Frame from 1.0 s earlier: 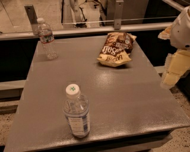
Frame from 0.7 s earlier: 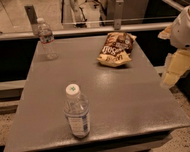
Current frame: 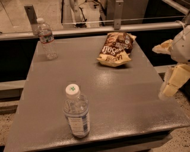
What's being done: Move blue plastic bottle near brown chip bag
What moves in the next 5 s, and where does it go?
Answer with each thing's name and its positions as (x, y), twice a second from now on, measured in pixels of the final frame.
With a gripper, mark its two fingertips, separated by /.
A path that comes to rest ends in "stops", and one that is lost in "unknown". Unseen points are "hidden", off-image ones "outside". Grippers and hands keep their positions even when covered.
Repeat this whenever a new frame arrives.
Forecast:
blue-labeled plastic bottle: (77, 113) (77, 113) (77, 113) (77, 113) (77, 113) (77, 113) (77, 113) (77, 112) (76, 112) (83, 106) (90, 99)
robot gripper: (153, 50)/(161, 98) (142, 55)/(155, 104) (129, 60)/(143, 112) (112, 66)/(121, 122) (97, 73)/(102, 132) (84, 79)/(87, 140) (74, 84)/(73, 142) (66, 89)/(63, 141) (64, 95)/(60, 133) (73, 91)/(69, 120) (81, 86)/(76, 111)

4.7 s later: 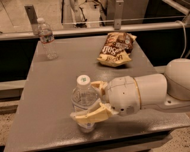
blue-labeled plastic bottle: (85, 104) (92, 96) (99, 88) (114, 76) (127, 66) (139, 56) (144, 51) stops
robot gripper: (76, 90)/(72, 115) (83, 83)/(78, 108) (90, 76)/(85, 101) (108, 66)/(103, 85) (122, 56)/(117, 72) (134, 46)/(129, 61) (140, 41)/(134, 55) (139, 42)/(133, 54) (138, 42)/(133, 55) (139, 40)/(133, 62) (147, 39)/(141, 71)

